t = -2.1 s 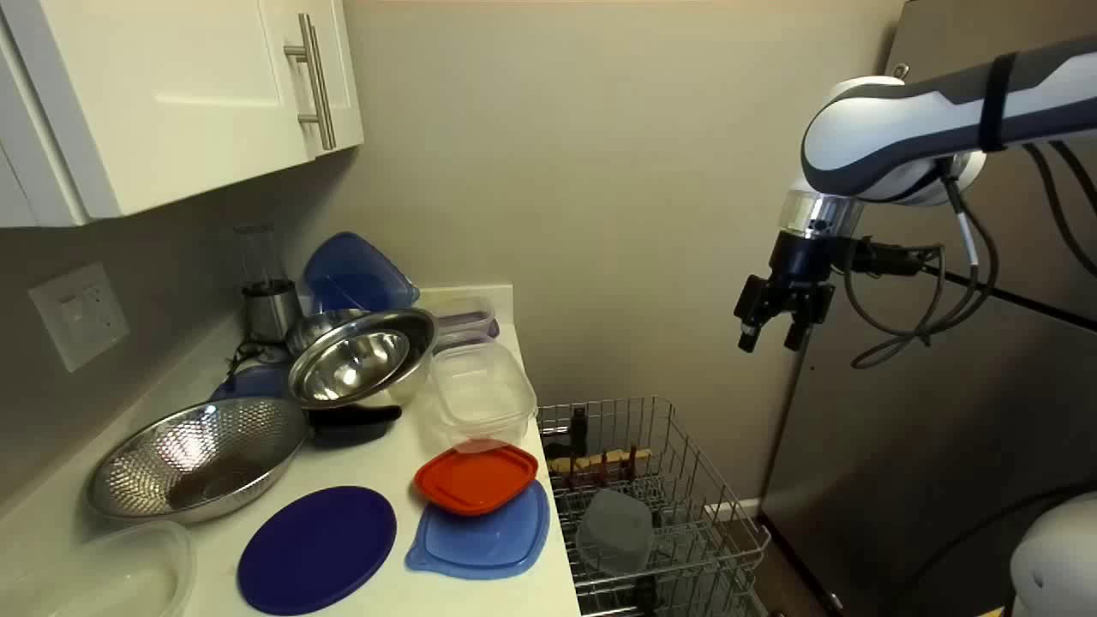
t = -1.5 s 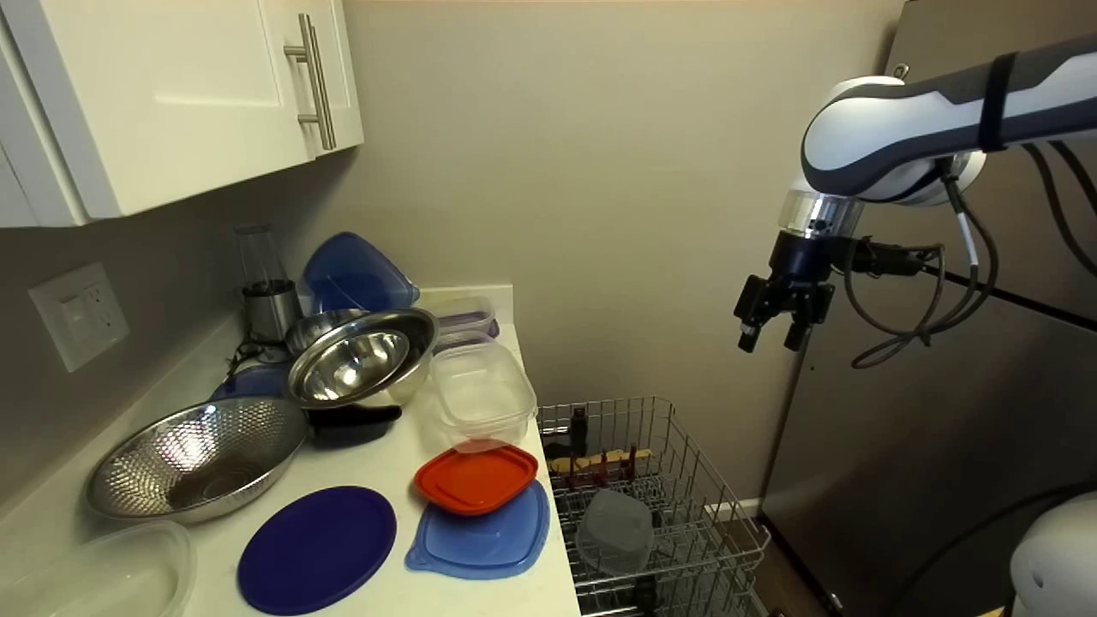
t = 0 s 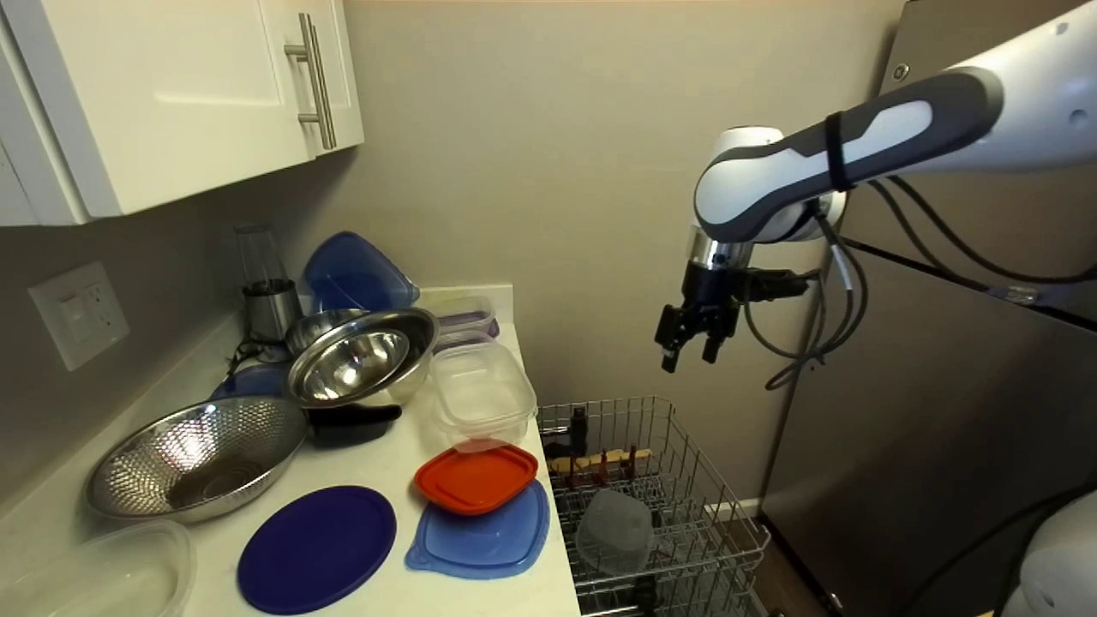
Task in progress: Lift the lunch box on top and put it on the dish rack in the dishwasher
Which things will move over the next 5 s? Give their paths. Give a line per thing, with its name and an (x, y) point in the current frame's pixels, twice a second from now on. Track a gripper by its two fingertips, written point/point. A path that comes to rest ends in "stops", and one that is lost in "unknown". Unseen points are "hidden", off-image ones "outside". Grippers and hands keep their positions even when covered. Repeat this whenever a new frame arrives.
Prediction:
gripper: (707, 362)/(670, 370) (637, 370)/(602, 379) (598, 362)/(563, 357) (570, 363)/(544, 350) (561, 360)/(543, 344) (561, 363)/(542, 346) (554, 369)/(541, 352) (538, 366)/(539, 344) (517, 379)/(527, 353) (511, 376)/(528, 347) (511, 364)/(531, 334)

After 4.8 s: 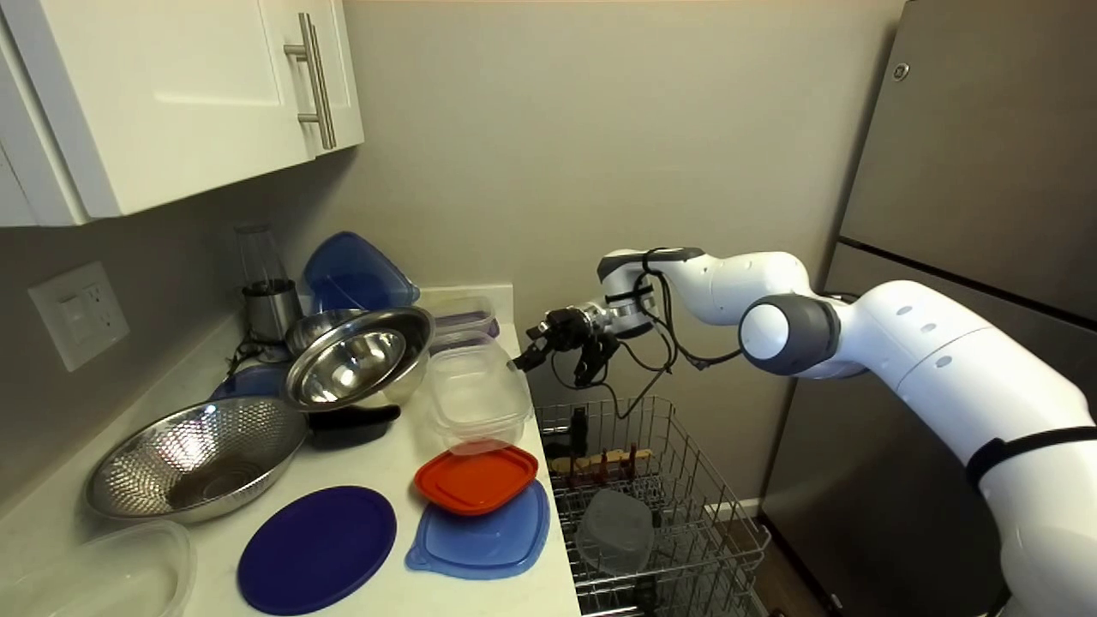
clear plastic lunch box: (471, 386) (460, 389) (450, 396) stops
gripper: (511, 368)/(529, 338) (509, 364)/(533, 331) (497, 371)/(517, 337) (494, 372)/(507, 340) (493, 375)/(503, 342) (495, 361)/(503, 331) (498, 357)/(505, 327) (501, 361)/(498, 329) (466, 354)/(449, 322) (475, 352)/(450, 323) (502, 351)/(469, 325)

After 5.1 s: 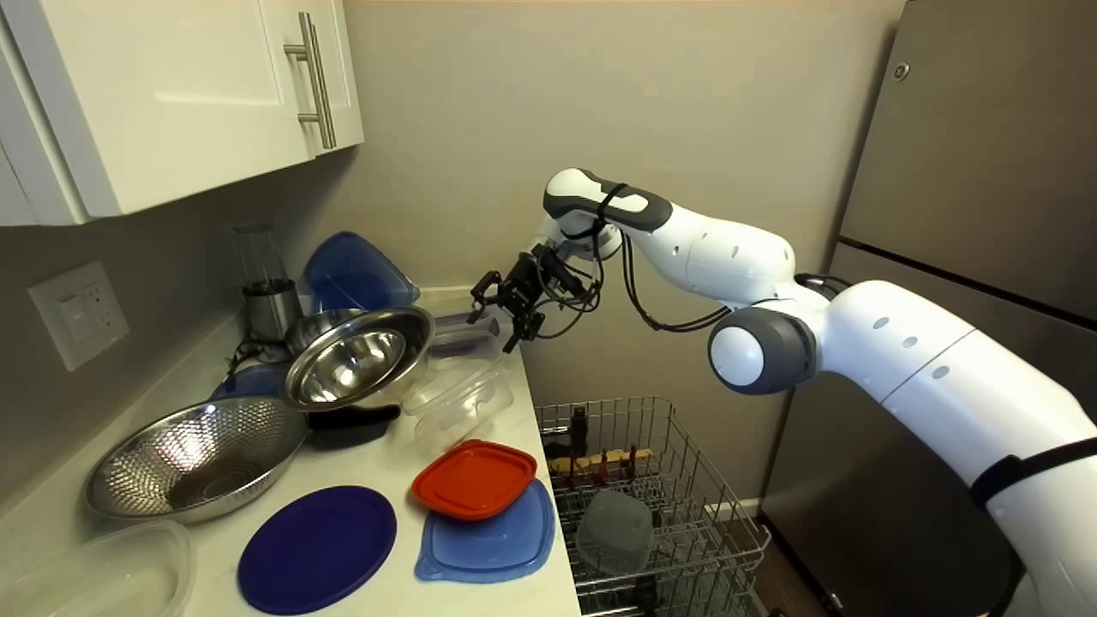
clear plastic lunch box: (449, 396) (449, 396) (449, 396) (448, 397) (445, 398) (442, 399) (447, 392) (462, 369) (473, 346) (480, 329) (513, 329)
clear shallow plastic container: (463, 410) (463, 410) (462, 410) (459, 411) (456, 414) (452, 420) (465, 421) (476, 429) stops
gripper: (505, 352)/(472, 326) (508, 370)/(473, 343) (502, 379)/(468, 350) (501, 375)/(468, 346) (488, 377)/(470, 362) (479, 371)/(478, 370) (480, 366)/(480, 366) (486, 336)/(485, 335) (496, 310)/(495, 309) (508, 293)/(507, 293) (539, 295)/(538, 295)

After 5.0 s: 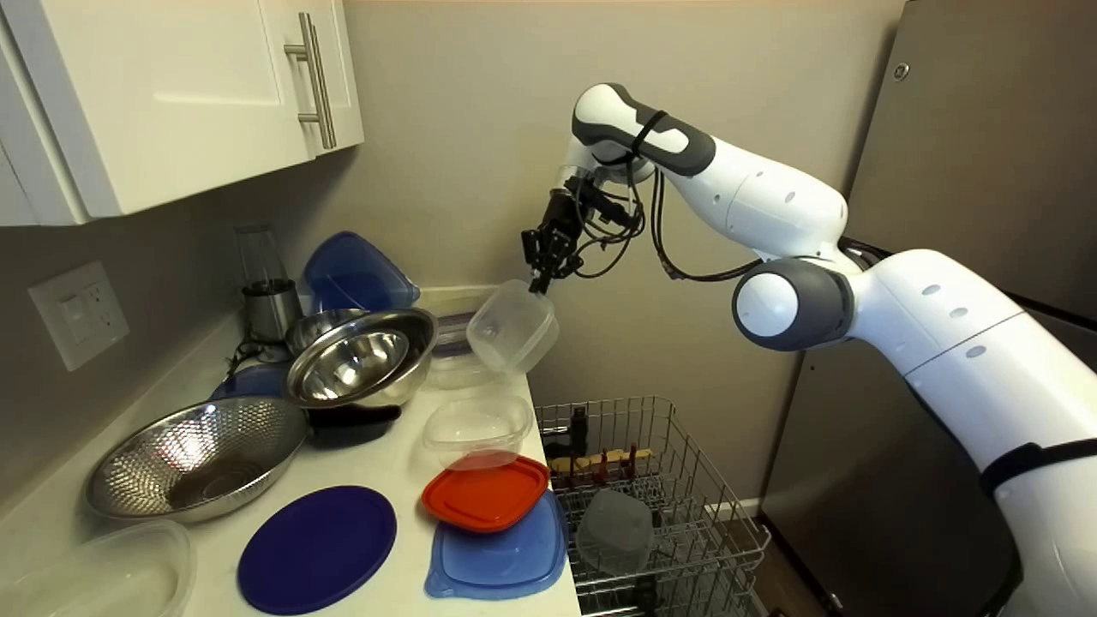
clear plastic lunch box: (513, 329) (557, 350) (609, 375) (662, 401) (663, 415) (662, 429) (660, 442) (649, 445) (638, 449) (633, 451) (644, 455)
gripper: (539, 295)/(538, 295) (574, 311)/(573, 310) (610, 325)/(609, 325) (647, 360)/(646, 361) (667, 389)/(666, 390) (683, 389)/(683, 390) (664, 403)/(663, 403) (644, 407)/(643, 407) (637, 412)/(636, 412) (635, 412)/(635, 412) (648, 413)/(647, 413)

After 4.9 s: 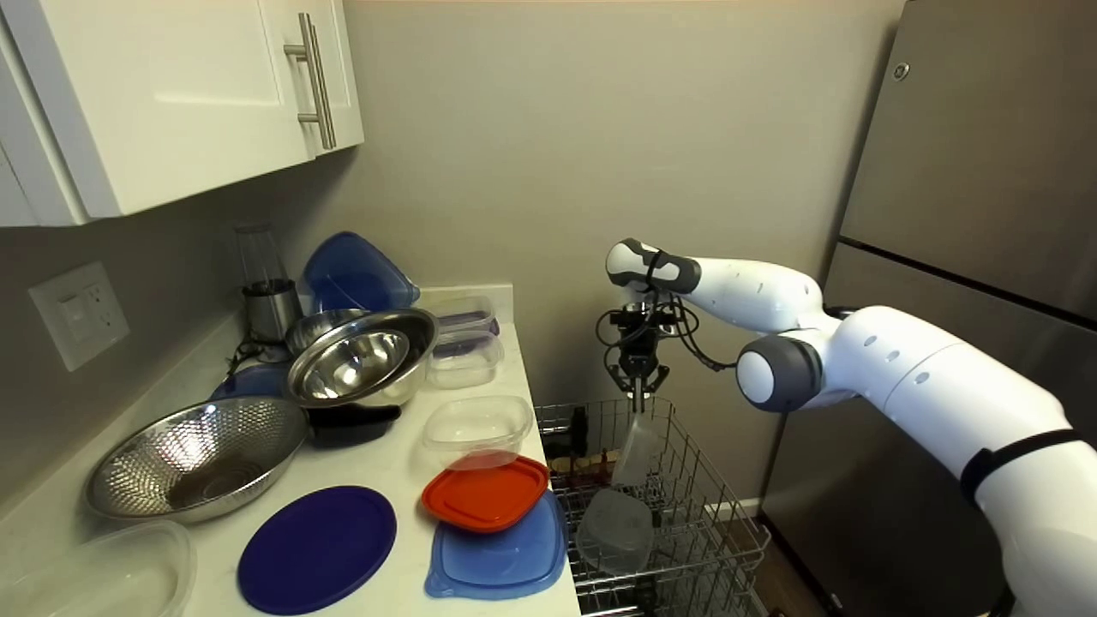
clear plastic lunch box: (638, 452) (660, 463) (684, 479) (704, 501) (706, 513) (674, 537) (660, 547) stops
gripper: (640, 412)/(639, 412) (668, 423)/(667, 423) (681, 438)/(680, 438) (692, 463)/(692, 463) (697, 471)/(696, 471) (708, 469)/(691, 479) (714, 459)/(681, 479) (709, 455)/(675, 474) (694, 435)/(657, 450) (678, 421)/(641, 432) (668, 416)/(631, 423)

